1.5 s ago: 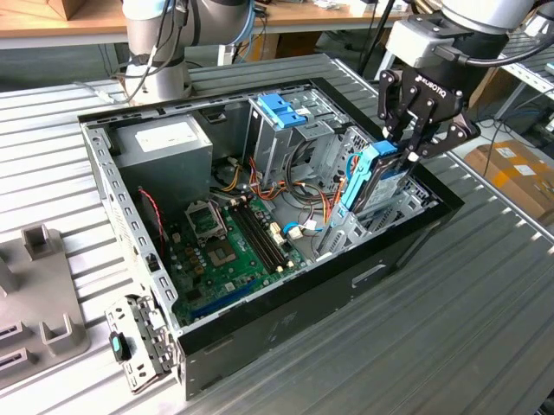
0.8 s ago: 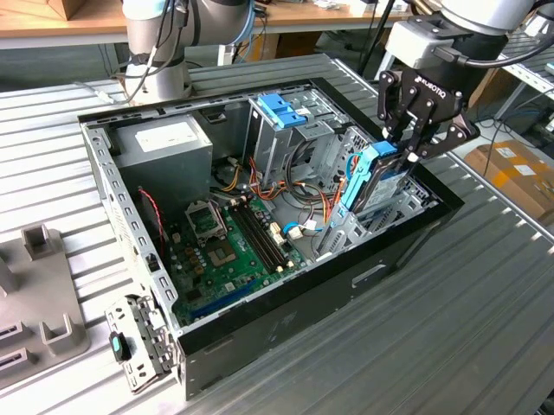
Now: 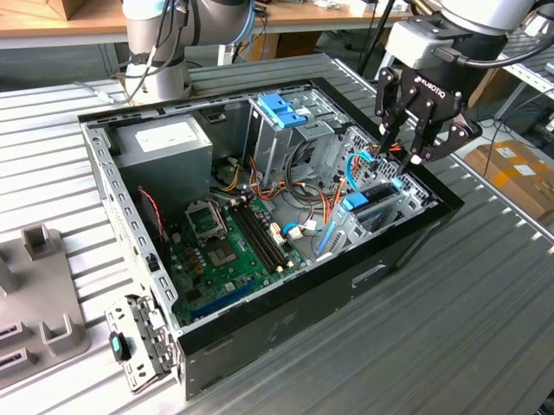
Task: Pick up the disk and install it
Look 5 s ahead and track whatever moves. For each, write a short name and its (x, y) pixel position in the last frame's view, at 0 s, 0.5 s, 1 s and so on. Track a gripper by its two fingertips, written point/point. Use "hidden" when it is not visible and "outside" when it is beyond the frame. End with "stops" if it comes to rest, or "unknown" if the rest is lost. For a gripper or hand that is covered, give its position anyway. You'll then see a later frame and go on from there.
gripper: (385, 153)/(402, 168) (384, 151)/(404, 170) (382, 154)/(402, 173) (376, 164)/(394, 183) (370, 173)/(388, 192) (371, 177)/(389, 195) (371, 177)/(389, 196) (371, 177)/(389, 196) (372, 176)/(390, 195) (375, 171)/(393, 190) (376, 169)/(394, 188)

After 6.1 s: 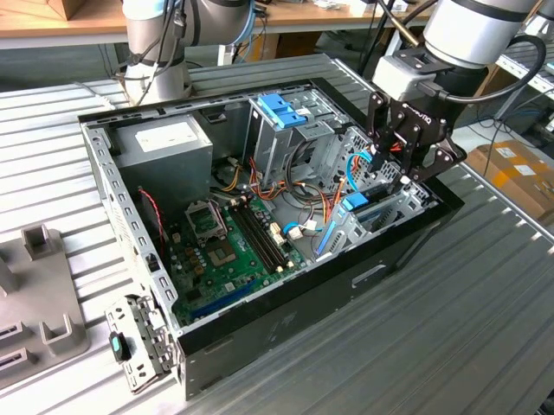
gripper: (376, 169)/(394, 188) (374, 167)/(392, 186) (369, 162)/(387, 180) (367, 159)/(385, 177) (370, 157)/(388, 174) (373, 155)/(391, 172) (373, 157)/(390, 174) (372, 158)/(390, 175) (374, 160)/(388, 174) (379, 166)/(382, 169) (379, 166)/(382, 169)

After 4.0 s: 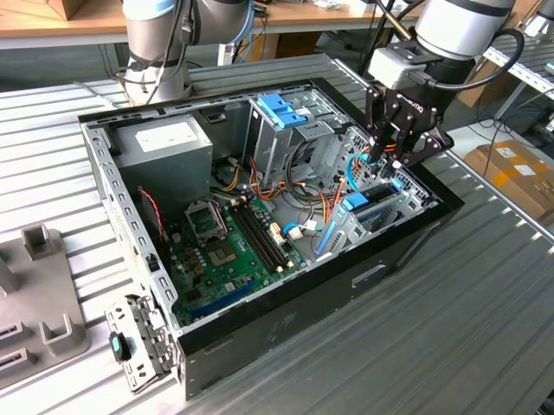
gripper: (374, 160)/(388, 174) (379, 166)/(382, 169) (379, 166)/(382, 169) (378, 166)/(381, 169) (376, 168)/(379, 170) (375, 170)/(378, 173) stops

